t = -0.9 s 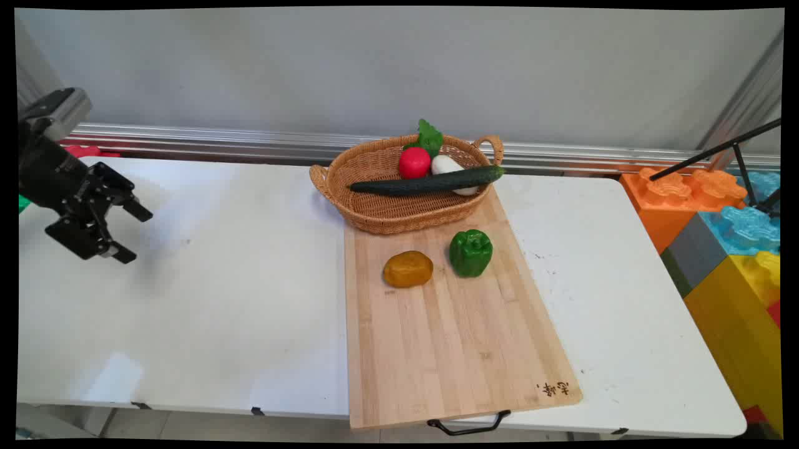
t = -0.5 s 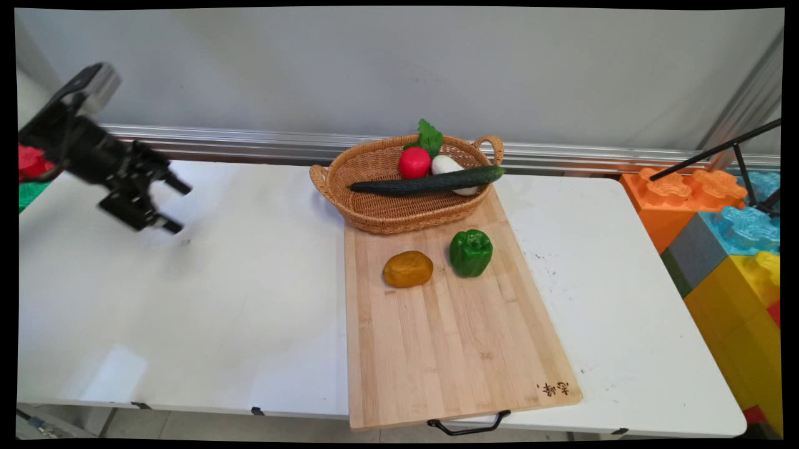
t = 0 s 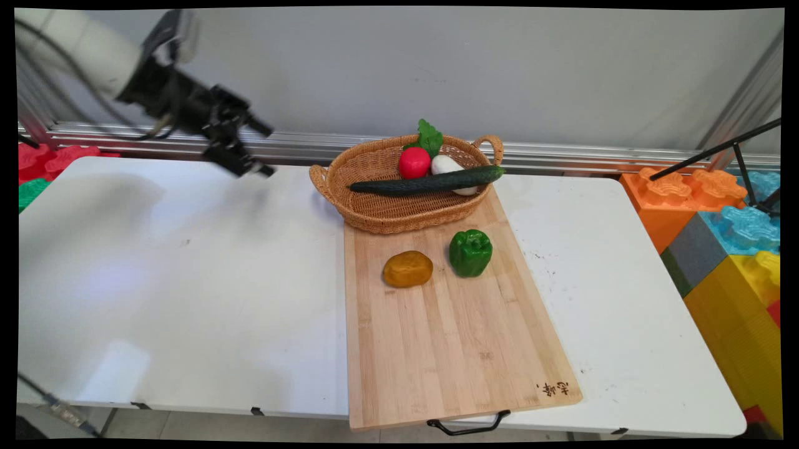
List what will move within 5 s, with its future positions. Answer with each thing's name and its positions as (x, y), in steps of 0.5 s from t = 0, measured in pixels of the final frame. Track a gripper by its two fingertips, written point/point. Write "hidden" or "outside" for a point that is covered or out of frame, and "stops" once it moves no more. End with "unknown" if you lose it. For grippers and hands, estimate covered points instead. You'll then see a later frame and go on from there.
dark green cucumber: (428, 183) (428, 183) (428, 183) (428, 183) (428, 183) (428, 183) (430, 181) (445, 162) (460, 143) (479, 134) (503, 178)
black robot gripper: (273, 172)/(272, 132) (345, 146)/(337, 107) (388, 160)/(383, 122) (410, 179)/(409, 142) (419, 196)/(422, 161) (432, 199)/(431, 166) (436, 195)/(433, 171) (451, 176)/(446, 153) (466, 158)/(460, 134) (485, 150)/(477, 125) (510, 196)/(502, 168)

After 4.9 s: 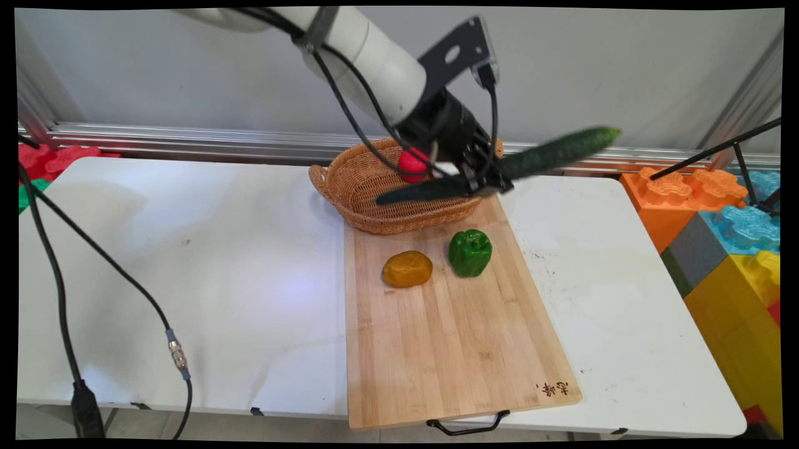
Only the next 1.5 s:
dark green cucumber: (502, 170) (510, 234) (501, 285) (487, 314)
black robot gripper: (509, 187)/(501, 160) (518, 251)/(508, 224) (511, 301)/(503, 272) (498, 329)/(492, 302)

